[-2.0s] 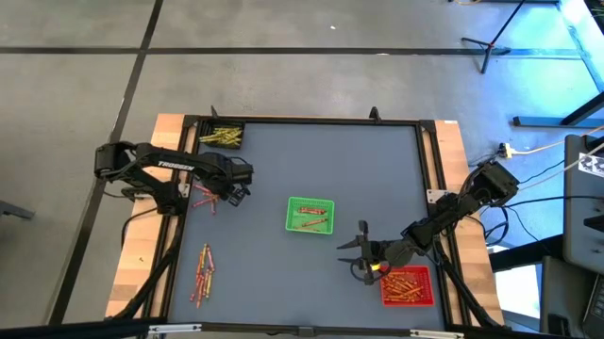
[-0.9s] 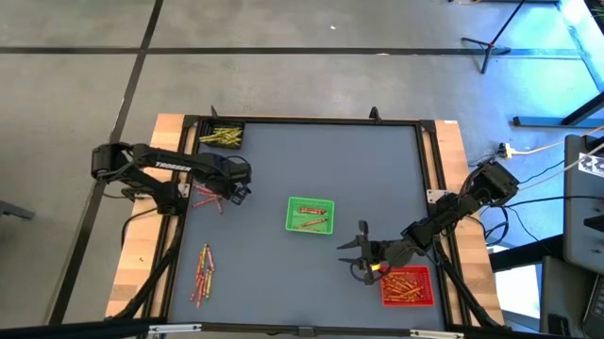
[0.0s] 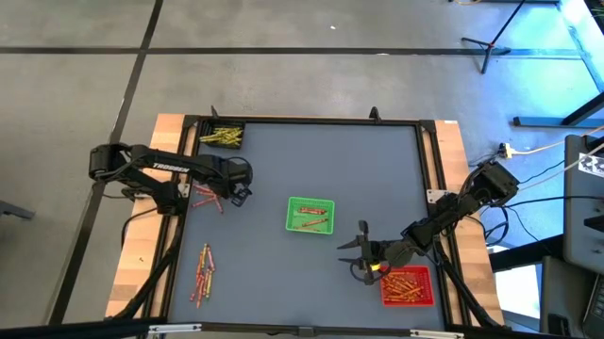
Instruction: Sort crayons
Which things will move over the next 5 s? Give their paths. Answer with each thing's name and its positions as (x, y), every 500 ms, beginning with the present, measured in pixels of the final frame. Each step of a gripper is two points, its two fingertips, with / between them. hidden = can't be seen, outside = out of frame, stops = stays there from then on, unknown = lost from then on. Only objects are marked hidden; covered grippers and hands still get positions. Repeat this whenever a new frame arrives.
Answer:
robot's left gripper: (228, 191)/(228, 191) (246, 190)/(247, 191) (283, 228)/(283, 229) (306, 248)/(306, 249) (317, 250)/(317, 251) (315, 249)/(315, 255) (312, 257)/(310, 265) (312, 256)/(310, 264) (312, 256)/(310, 264) (299, 234)/(299, 242) (256, 190)/(261, 194)
robot's right gripper: (338, 259)/(337, 249) (336, 263)/(335, 253) (326, 259)/(326, 241) (316, 254)/(315, 237) (314, 257)/(313, 249) (318, 256)/(317, 255) (353, 269)/(353, 268) (394, 286)/(394, 284) (400, 281)/(401, 277) (376, 275)/(377, 261) (359, 252)/(361, 238)

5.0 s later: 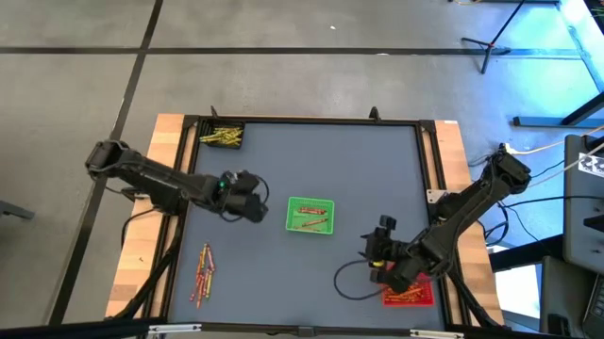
robot's left gripper: (256, 190)/(261, 194) (240, 177)/(245, 180) (235, 178)/(240, 179) (234, 181)/(240, 182) (236, 181)/(238, 181) (245, 183)/(246, 183) (280, 205)/(280, 206) (282, 200)/(283, 200) (242, 150)/(242, 151) (226, 126)/(226, 126) (224, 128)/(229, 132)
robot's right gripper: (359, 252)/(361, 238) (359, 251)/(361, 237) (359, 251)/(361, 237) (358, 251)/(360, 237) (359, 252)/(361, 238) (359, 256)/(361, 242) (349, 252)/(350, 238) (326, 239)/(327, 224) (315, 229)/(315, 215) (300, 242)/(298, 228) (300, 240)/(298, 228)

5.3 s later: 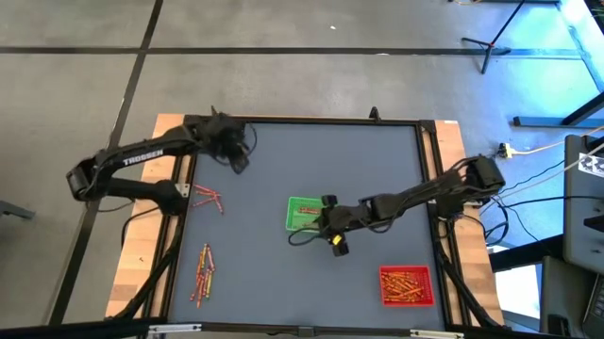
red crayon: (219, 203) (219, 203) hidden hidden hidden hidden hidden hidden (283, 222) (295, 234) (297, 237)
robot's left gripper: (241, 148)/(245, 153) (236, 189)/(241, 193) (223, 206)/(229, 209) (214, 204)/(221, 206) (218, 205)/(225, 206) (221, 204)/(222, 204) (233, 199)/(234, 199) (260, 208)/(260, 208) (283, 223)/(283, 224) (298, 236)/(298, 236) (297, 239)/(297, 240)
robot's right gripper: (315, 237)/(313, 224) (332, 233)/(332, 219) (334, 243)/(332, 230) (334, 243)/(332, 230) (334, 243)/(332, 230) (334, 243)/(332, 230) (334, 243)/(332, 230) (333, 243)/(331, 230) (330, 243)/(328, 223) (325, 237)/(323, 219) (303, 245)/(302, 226)

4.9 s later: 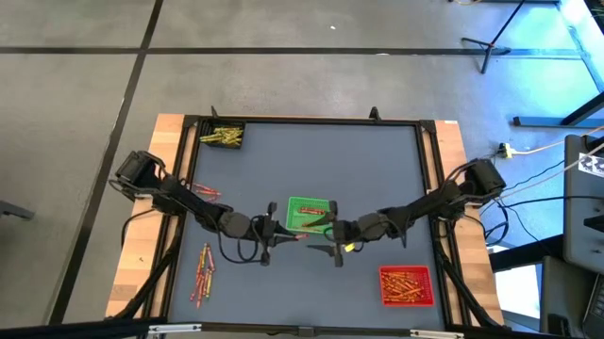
red crayon: (296, 237) (297, 238) hidden hidden hidden hidden hidden (307, 219) stops
robot's left gripper: (298, 237)/(298, 238) (298, 238)/(297, 239) (298, 238)/(298, 239) (297, 234)/(297, 242) (290, 226)/(290, 234) (285, 223)/(286, 231) (285, 223)/(286, 231) (285, 223)/(286, 231) (285, 215)/(286, 223) (256, 196)/(259, 203) (210, 191)/(214, 197)
robot's right gripper: (307, 245)/(305, 226) (300, 248)/(298, 235) (298, 241)/(298, 239) (300, 235)/(300, 233) (309, 216)/(309, 214) (313, 221)/(313, 219) (309, 225)/(309, 214) (328, 233)/(326, 220) (341, 246)/(338, 234) (348, 256)/(345, 244) (347, 254)/(344, 241)

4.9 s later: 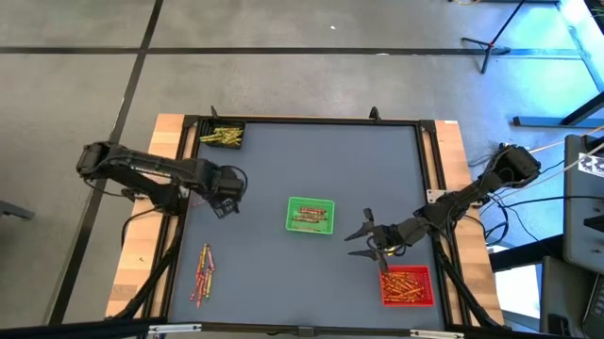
red crayon: (204, 202) (202, 202) (202, 202) (202, 203) (203, 203) hidden hidden hidden (312, 229) stops
robot's left gripper: (214, 189)/(218, 195) (206, 193)/(210, 198) (204, 197)/(208, 203) (207, 198)/(210, 203) (209, 200)/(209, 201) (217, 200)/(217, 200) (259, 202)/(259, 203) (298, 224)/(298, 224) (318, 229)/(318, 230) (320, 228)/(320, 229) (316, 228)/(315, 233)
robot's right gripper: (347, 254)/(344, 241) (347, 251)/(344, 239) (346, 251)/(344, 238) (346, 251)/(344, 238) (346, 251)/(344, 238) (347, 251)/(344, 238) (346, 251)/(343, 238) (342, 242)/(341, 226) (332, 230)/(332, 216) (314, 236)/(313, 229) (313, 233)/(313, 232)

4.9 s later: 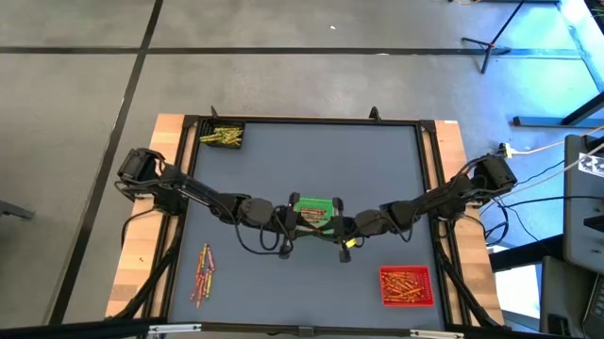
red crayon: (319, 231) (309, 218) hidden (309, 218) (308, 225) stops
robot's left gripper: (319, 230)/(319, 232) (291, 218)/(291, 225) (272, 209)/(272, 216) (271, 211)/(271, 218) (271, 211)/(271, 218) (281, 202)/(282, 212) (244, 189)/(246, 198) (220, 193)/(221, 201) (218, 192)/(219, 200) (216, 191)/(217, 198) (215, 192)/(215, 196)
robot's right gripper: (313, 234)/(313, 231) (311, 221)/(311, 219) (305, 210)/(306, 208) (310, 213)/(310, 210) (313, 223)/(313, 215) (336, 252)/(334, 245) stops

